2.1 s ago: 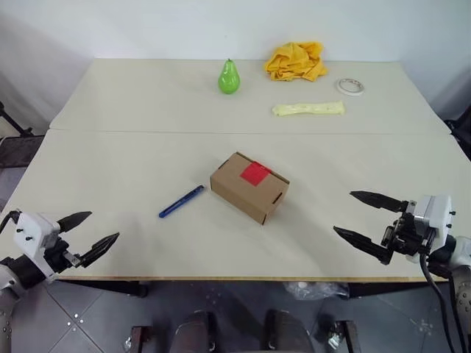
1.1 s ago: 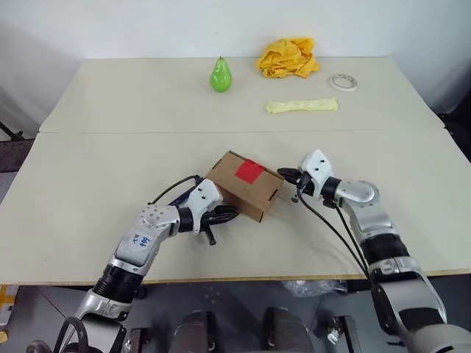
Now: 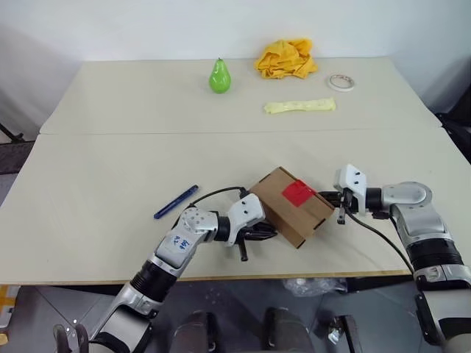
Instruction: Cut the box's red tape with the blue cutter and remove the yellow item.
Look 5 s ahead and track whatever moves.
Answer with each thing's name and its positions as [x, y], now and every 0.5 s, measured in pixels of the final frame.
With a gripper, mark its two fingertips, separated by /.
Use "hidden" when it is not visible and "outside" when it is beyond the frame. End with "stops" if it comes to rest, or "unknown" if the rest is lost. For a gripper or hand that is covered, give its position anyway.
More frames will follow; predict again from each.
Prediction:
cardboard box with red tape: [291, 207] [293, 208] [294, 209] [296, 209] [299, 210] [301, 211] [301, 211] [301, 211] [300, 210] stops
blue cutter: [177, 201] [178, 201] [180, 201] [186, 205] [193, 210] [201, 215] [258, 263] [270, 261] stops
left gripper: [277, 231]/[277, 234] [171, 235]/[183, 247] [44, 241]/[69, 263] [88, 235]/[106, 253] [142, 225]/[151, 236] [195, 215]/[196, 219] [248, 257]/[247, 265] [254, 256]/[254, 262] [256, 255]/[256, 262] stops
right gripper: [317, 193]/[318, 197] [316, 190]/[313, 214] [313, 187]/[308, 235] [319, 196]/[311, 242] [323, 203]/[315, 249] [327, 210]/[319, 255] [298, 258]/[294, 286] [283, 260]/[285, 266] [276, 263]/[275, 267] [281, 255]/[282, 260] [282, 255]/[283, 260]

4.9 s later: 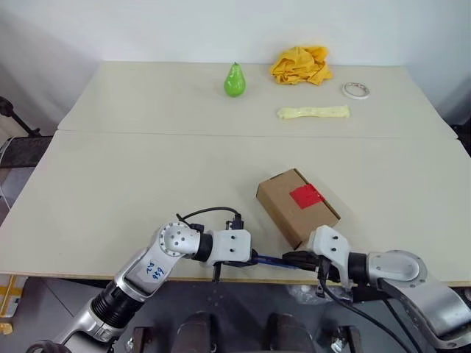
blue cutter: [273, 261] [274, 262] [274, 263] [272, 261] [265, 256] [252, 246] [252, 246] [252, 246] [248, 244] [244, 224] [249, 205]
left gripper: [259, 255]/[258, 263] [260, 256]/[259, 264] [259, 256]/[258, 264] [258, 255]/[257, 264] [250, 246]/[249, 254] [239, 230]/[237, 242] [245, 229]/[241, 251] [251, 228]/[246, 261] [245, 230]/[241, 250] [238, 218]/[236, 227] [241, 192]/[240, 202]
right gripper: [282, 255]/[283, 260] [283, 255]/[284, 260] [287, 259]/[289, 264] [279, 258]/[280, 263] [287, 250]/[287, 260] [313, 237]/[309, 258] [321, 234]/[314, 262] [329, 230]/[318, 266] [334, 223]/[322, 264] [326, 215]/[315, 244] [309, 206]/[301, 217]

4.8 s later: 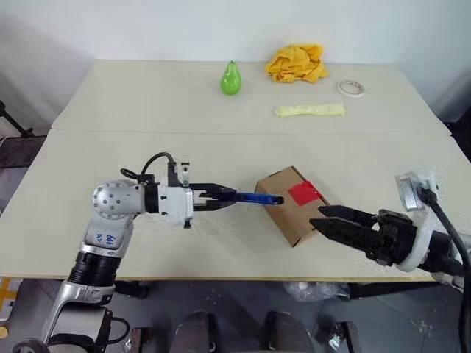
cardboard box with red tape: [295, 206] [295, 206] [295, 206] [297, 206] [298, 206] [300, 206] [299, 205] [295, 200] [294, 199] [307, 198] [313, 196]
blue cutter: [247, 197] [254, 216] [261, 235] [260, 240] [261, 239] [261, 239] [260, 240] [255, 237] [254, 235] [262, 238] [267, 241]
left gripper: [237, 191]/[235, 202] [247, 193]/[246, 202] [257, 195]/[257, 201] [250, 212]/[250, 216] [240, 231]/[240, 235] [243, 243]/[243, 246] [254, 243]/[254, 245] [248, 238]/[248, 241] [248, 236]/[248, 238] [259, 235]/[259, 238] [265, 238]/[265, 241]
right gripper: [318, 208]/[309, 221] [295, 203]/[290, 210] [272, 199]/[270, 200] [275, 217]/[274, 219] [279, 240]/[279, 243] [275, 254]/[275, 257] [262, 253]/[262, 256] [266, 252]/[266, 254] [268, 250]/[268, 252] [263, 247]/[263, 250] [263, 245]/[263, 247]

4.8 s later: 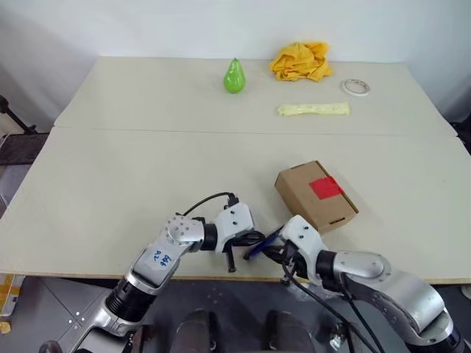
cardboard box with red tape: [316, 197] [310, 194] [304, 190] [306, 190] [313, 192] [313, 192] [311, 191] [308, 190] [308, 190] [310, 190] [315, 192]
left gripper: [265, 236]/[265, 238] [264, 242]/[264, 244] [264, 248]/[264, 251] [253, 237]/[252, 244] [244, 213]/[239, 229] [274, 213]/[258, 240] [271, 221]/[256, 243] [263, 225]/[255, 237] [257, 226]/[252, 236] [257, 224]/[248, 244] [263, 229]/[254, 247]
right gripper: [262, 249]/[262, 251] [264, 239]/[264, 241] [265, 229]/[265, 231] [280, 227]/[279, 231] [312, 234]/[305, 248] [326, 242]/[308, 277] [328, 241]/[307, 279] [327, 237]/[307, 274] [325, 234]/[306, 271] [326, 234]/[307, 271] [328, 236]/[310, 273]

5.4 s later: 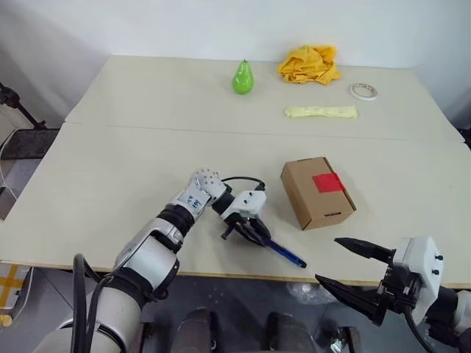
cardboard box with red tape: [318, 193] [311, 190] [305, 190] [305, 190] [313, 191] [313, 191] [311, 190] [314, 192] [316, 192] [311, 190] [311, 190]
blue cutter: [276, 247] [272, 246] [266, 254] [264, 255] [267, 255] [271, 248] [272, 244] [274, 245] [279, 243] [268, 229] [247, 228]
left gripper: [271, 239]/[266, 246] [265, 239]/[261, 246] [255, 243]/[252, 249] [249, 241]/[245, 246] [261, 229]/[255, 250] [263, 217]/[257, 239] [264, 217]/[257, 239] [273, 225]/[264, 245] [273, 232]/[267, 241] [260, 224]/[258, 229] [241, 224]/[239, 229]
right gripper: [334, 240]/[315, 275] [334, 235]/[315, 271] [333, 232]/[316, 267] [331, 232]/[315, 265] [330, 230]/[313, 263] [327, 235]/[311, 268] [327, 237]/[311, 269] [355, 250]/[337, 288] [353, 245]/[333, 282] [337, 227]/[320, 262] [330, 226]/[316, 262]

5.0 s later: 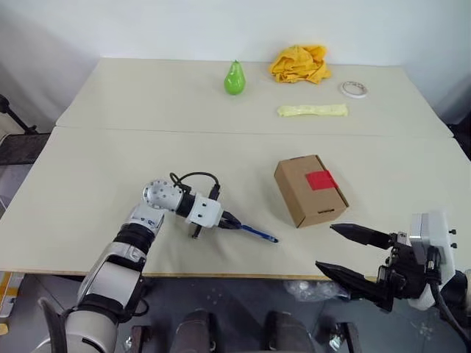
blue cutter: [247, 228] [246, 236] [246, 236] [248, 232] [255, 221] [261, 210] [270, 219] [272, 223] [268, 223] stops
left gripper: [241, 224]/[239, 229] [244, 221]/[234, 249] [244, 219]/[236, 247] [248, 218]/[242, 238] [251, 210]/[246, 225] [253, 202]/[251, 213] [253, 209]/[251, 216] [244, 209]/[242, 220] [229, 204]/[226, 227] [219, 204]/[218, 227] [217, 203]/[217, 226]
right gripper: [330, 226]/[316, 262] [331, 225]/[318, 262] [328, 224]/[315, 260] [322, 223]/[309, 254] [309, 223]/[296, 241] [297, 222]/[283, 229] [287, 223]/[279, 226] [296, 220]/[281, 232] [292, 229]/[272, 252] [283, 229]/[265, 245] [279, 231]/[274, 236]

